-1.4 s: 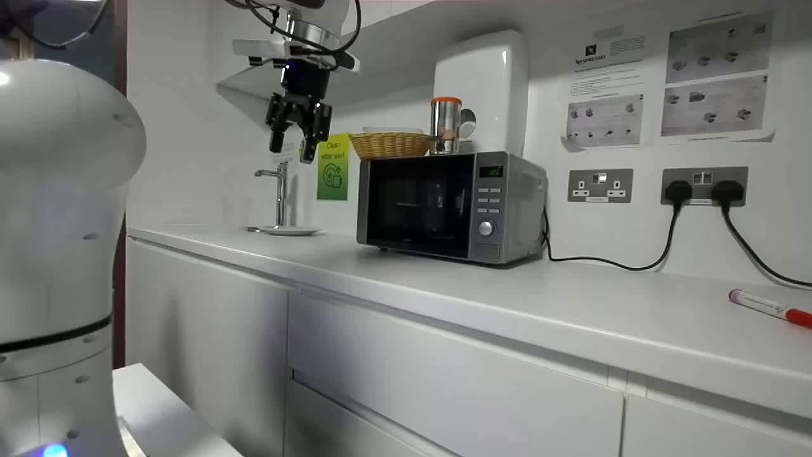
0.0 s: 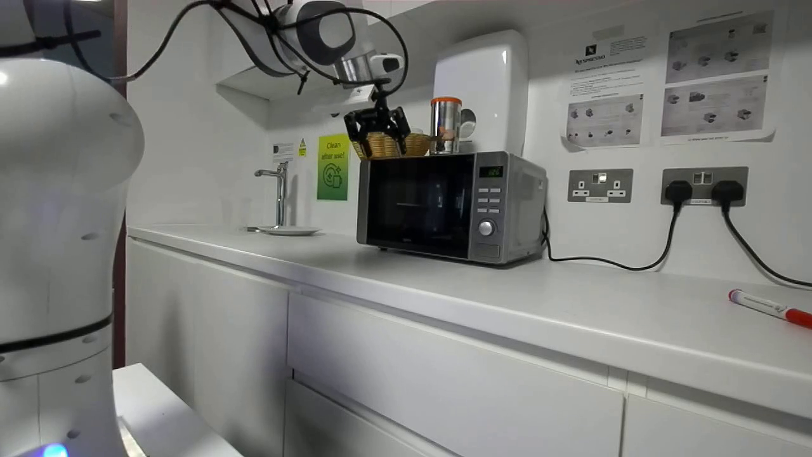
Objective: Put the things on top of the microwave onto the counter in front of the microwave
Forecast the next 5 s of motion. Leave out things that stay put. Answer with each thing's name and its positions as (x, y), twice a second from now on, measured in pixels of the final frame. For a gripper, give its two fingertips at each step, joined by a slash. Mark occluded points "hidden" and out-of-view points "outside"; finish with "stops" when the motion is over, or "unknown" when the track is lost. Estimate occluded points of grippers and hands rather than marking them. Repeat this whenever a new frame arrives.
gripper: (403, 156)/(371, 157) (428, 142)/(397, 149) (434, 140)/(404, 146) (438, 143)/(408, 148) (442, 143)/(413, 148) (455, 144)/(425, 151) (454, 143)/(424, 150) (453, 143)/(429, 149) (455, 142)/(431, 148) (454, 135)/(429, 142) (444, 143)/(419, 149)

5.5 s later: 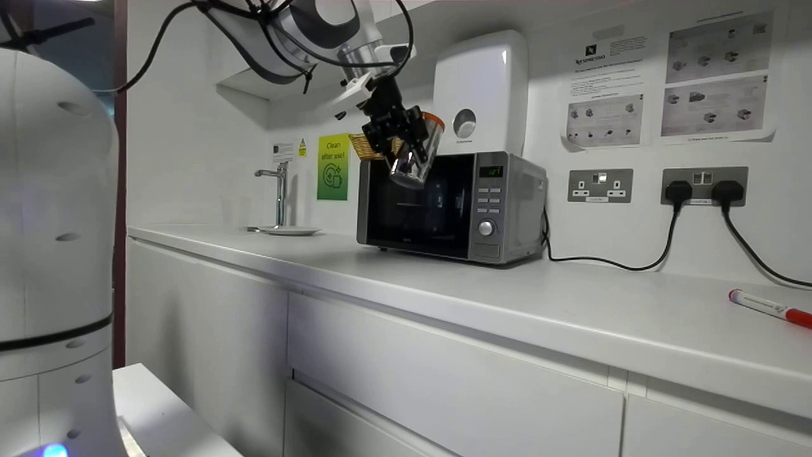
silver can with orange lid: (416, 151) (408, 167) (426, 161) (422, 185) (416, 195) (414, 195) (413, 202) (413, 213) (415, 222) (419, 229) (424, 236)
gripper: (423, 166)/(398, 171) (413, 185)/(388, 187) (432, 179)/(407, 184) (423, 210)/(398, 213) (420, 211)/(395, 214) (416, 211)/(391, 214) (415, 214)/(391, 217) (411, 232)/(386, 233) (430, 232)/(407, 234) (435, 246)/(415, 248) (427, 254)/(408, 256)

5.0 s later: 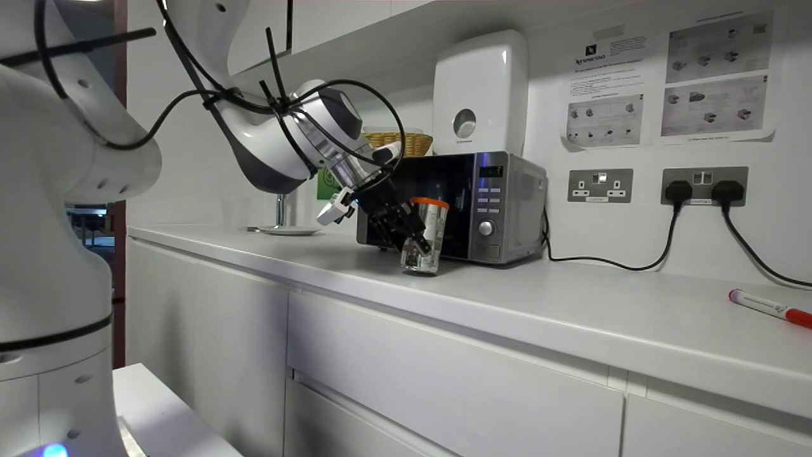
gripper: (427, 254)/(408, 256) (425, 256)/(407, 258) (414, 279)/(391, 280) (404, 282)/(378, 281) (371, 250)/(344, 251) (364, 206)/(336, 212) (363, 181)/(333, 187) (358, 181)/(338, 187) (357, 182)/(338, 188) (365, 181)/(345, 186) (393, 165)/(376, 172)

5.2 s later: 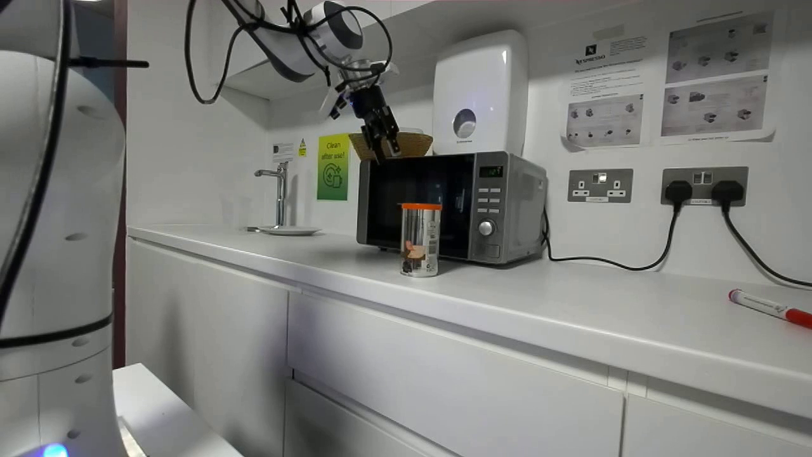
gripper: (398, 156)/(384, 164) (403, 138)/(394, 146) (406, 127)/(398, 135) (412, 114)/(404, 122) (408, 119)/(400, 126) (402, 130)/(394, 137) (401, 139)/(397, 142) (401, 138)/(398, 141) (403, 134)/(395, 140) (405, 130)/(398, 136) (404, 136)/(401, 138)

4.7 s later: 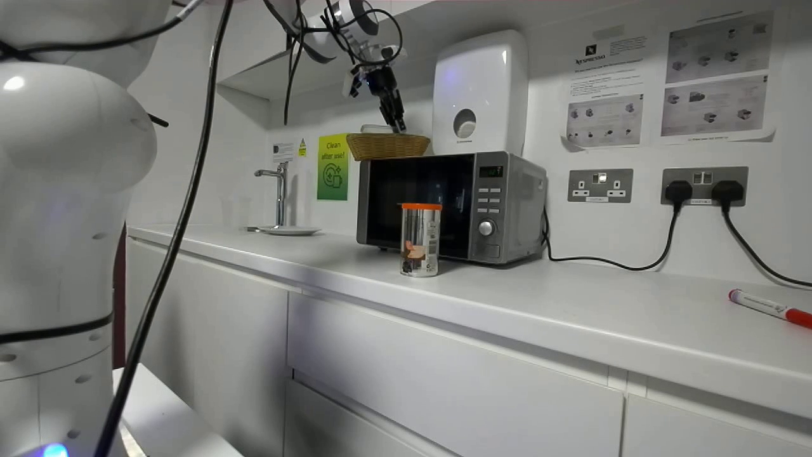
gripper: (404, 133)/(400, 137) (404, 136)/(403, 136) (404, 136)/(403, 137) (406, 135)/(400, 140) (407, 128)/(399, 136) (407, 129)/(401, 135) (406, 134)/(405, 135) (406, 132)/(405, 132) (409, 129)/(408, 130) (419, 127)/(419, 127) (415, 134)/(415, 135)

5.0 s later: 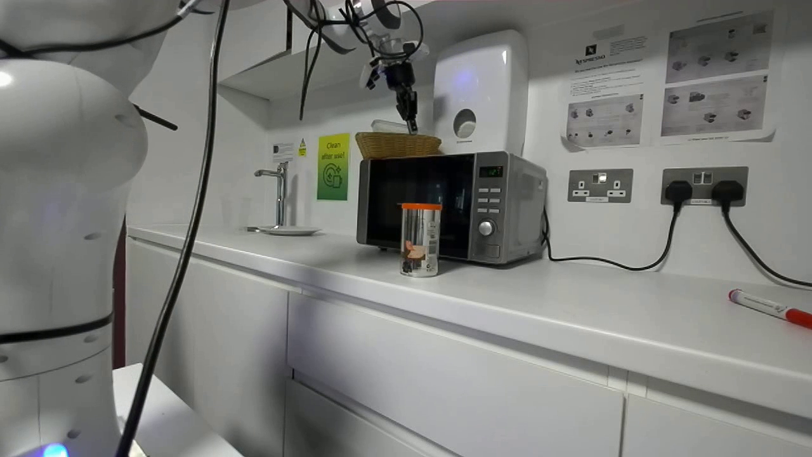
clear plastic container: (401, 136) (402, 134) (405, 131) (405, 126) (406, 122) (406, 127) (406, 131) (405, 134) (406, 133) (407, 126) (409, 121)
gripper: (415, 134)/(415, 135) (417, 135)/(416, 135) (418, 131)/(417, 131) (419, 121)/(418, 121) (419, 122)/(419, 122) (420, 129)/(419, 129) (421, 130)/(419, 131) (421, 130)/(420, 131) (421, 129)/(420, 129) (421, 122)/(421, 122) (422, 114)/(422, 114)

